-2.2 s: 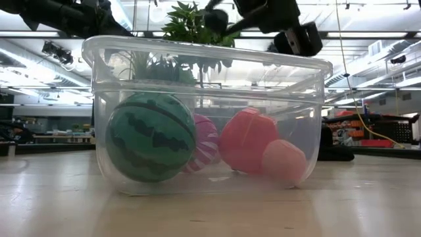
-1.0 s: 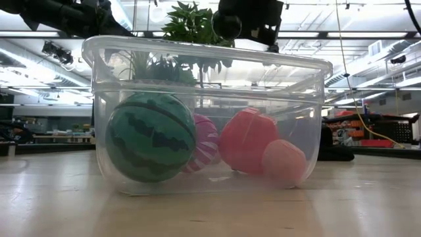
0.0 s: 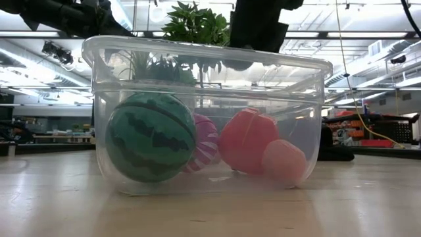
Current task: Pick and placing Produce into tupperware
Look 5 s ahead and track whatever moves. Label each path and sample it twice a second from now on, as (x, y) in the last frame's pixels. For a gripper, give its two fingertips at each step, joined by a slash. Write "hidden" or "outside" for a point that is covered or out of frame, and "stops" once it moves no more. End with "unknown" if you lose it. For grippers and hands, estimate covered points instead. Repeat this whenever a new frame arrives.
dark green round fruit: (237, 57) (235, 124) (233, 165) stops
robot's right gripper: (241, 44)/(239, 66) (229, 45)/(231, 74) (214, 84)/(228, 92) (207, 108)/(225, 116) (214, 125)/(233, 135) (211, 129)/(235, 141) (202, 142)/(228, 155) (201, 142)/(226, 155) (198, 150)/(219, 161) (202, 152)/(215, 159) (204, 152)/(214, 157)

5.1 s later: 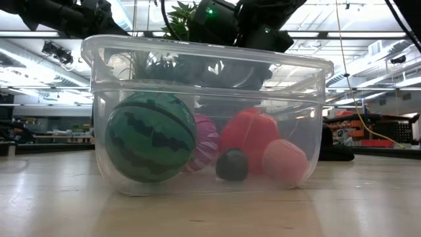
dark green round fruit: (232, 165) (232, 165) (232, 165) (232, 165) (232, 165) (226, 165) (222, 165) stops
red fruit with green stem: (212, 155) hidden (216, 52) (217, 40) (226, 88) (260, 161) (257, 169) stops
robot's left gripper: (136, 49)/(137, 42) (135, 51)/(136, 44) (135, 51)/(136, 44) (135, 52)/(135, 45) (135, 52)/(135, 45) (135, 52)/(135, 45) (135, 52)/(135, 45) (140, 30)/(139, 23) outside outside outside
robot's right gripper: (205, 152)/(216, 157) (226, 128)/(235, 132) (189, 30)/(198, 44) (207, 60)/(216, 73) (209, 66)/(218, 80) (206, 61)/(221, 84) (199, 45)/(206, 57) (245, 25)/(246, 25) (300, 42)/(300, 42) (312, 30)/(312, 30) (311, 28)/(311, 29)

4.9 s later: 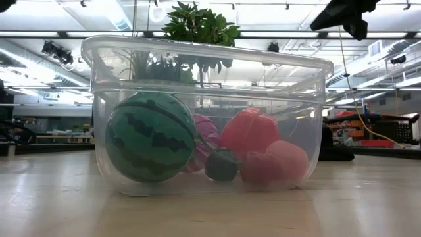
robot's left gripper: outside outside outside (108, 18)/(108, 18) (111, 45)/(111, 45) (106, 57)/(106, 57) (107, 56)/(106, 56) (108, 53)/(106, 50) stops
robot's right gripper: (313, 29)/(313, 29) (309, 31)/(309, 31) (306, 37)/(306, 37) (305, 39)/(305, 39) (305, 39)/(305, 39) (306, 37)/(306, 38) (338, 10)/(338, 10) outside (332, 18)/(332, 18) (327, 43)/(327, 43) (325, 34)/(325, 34)

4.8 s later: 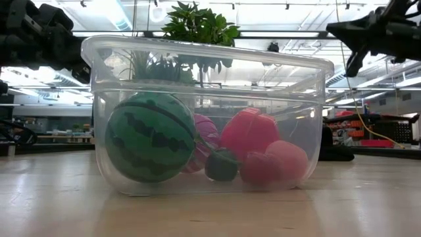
robot's right gripper: (325, 30)/(325, 30) (327, 30)/(327, 31) (330, 54)/(330, 54) (330, 58)/(330, 58) (329, 69)/(329, 69) (328, 58)/(327, 59) stops

